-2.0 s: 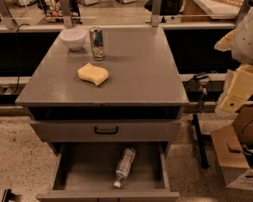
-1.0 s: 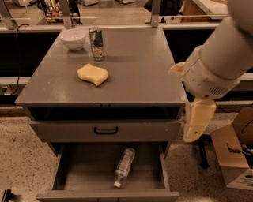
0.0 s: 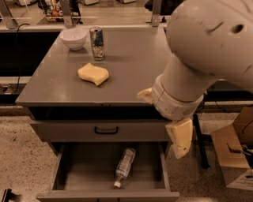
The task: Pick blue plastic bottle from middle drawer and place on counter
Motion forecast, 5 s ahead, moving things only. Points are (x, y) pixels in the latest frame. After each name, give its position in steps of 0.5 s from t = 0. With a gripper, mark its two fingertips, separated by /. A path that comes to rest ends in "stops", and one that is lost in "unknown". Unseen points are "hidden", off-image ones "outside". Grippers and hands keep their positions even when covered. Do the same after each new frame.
robot gripper with yellow fingers: (137, 95)/(178, 157) (133, 98)/(176, 157) (127, 100)/(168, 156) (124, 104)/(164, 158) (122, 114)/(161, 164) (120, 123)/(159, 170) (115, 131)/(157, 174) (111, 131)/(154, 171) (107, 140)/(150, 173) (103, 153)/(146, 177) (102, 157)/(145, 178)

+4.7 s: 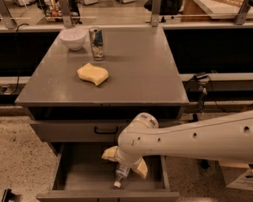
clear plastic bottle with blue label: (125, 166) (125, 166) (125, 166) (125, 166) (125, 166) (125, 166) (125, 166) (125, 166) (123, 166) (120, 166) (120, 166)
robot gripper with yellow fingers: (102, 157)/(145, 178) (102, 157)/(145, 178) (102, 157)/(145, 177) (102, 157)/(142, 175) (101, 157)/(140, 173) (100, 158)/(138, 173) (100, 161)/(136, 175) (100, 163)/(135, 177) (106, 164)/(131, 176) (110, 166)/(127, 174) (110, 166)/(126, 174)

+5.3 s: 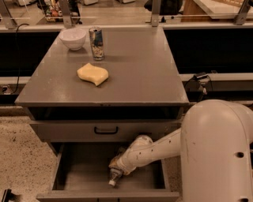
clear plastic bottle with blue label: (119, 166) (119, 166) (119, 166) (119, 166) (123, 165) (127, 165) (134, 166) (134, 166) (134, 166) (134, 163) (134, 155)
robot gripper with yellow fingers: (109, 166)/(125, 174) (109, 166)/(124, 175) (109, 166)/(121, 175) (111, 166)/(119, 175) (115, 165)/(123, 175) (122, 165)/(128, 175) (132, 165)/(138, 176) (132, 165)/(139, 177) (133, 165)/(139, 178) (135, 163)/(140, 176) (136, 156)/(142, 168)

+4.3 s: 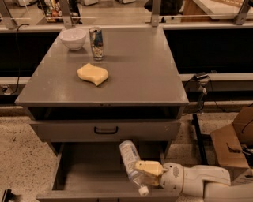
clear plastic bottle with blue label: (134, 166) (134, 158) (135, 150) (134, 138) (133, 118) (136, 100) (139, 81) (140, 66) (136, 63) (134, 68) (126, 74)
robot gripper with yellow fingers: (134, 166)/(140, 178) (136, 158)/(141, 171) (137, 151)/(142, 164) (137, 138)/(142, 151) (136, 118)/(142, 133) (136, 98)/(144, 114) (136, 78)/(147, 96) (133, 63)/(148, 81) (126, 61)/(144, 78) (124, 66)/(142, 81) (115, 73)/(134, 86)

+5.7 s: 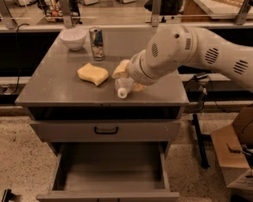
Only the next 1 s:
clear plastic bottle with blue label: (125, 77) (115, 84) (115, 84)
robot gripper with yellow fingers: (112, 77)/(133, 90) (103, 67)/(141, 96) (104, 62)/(147, 99)

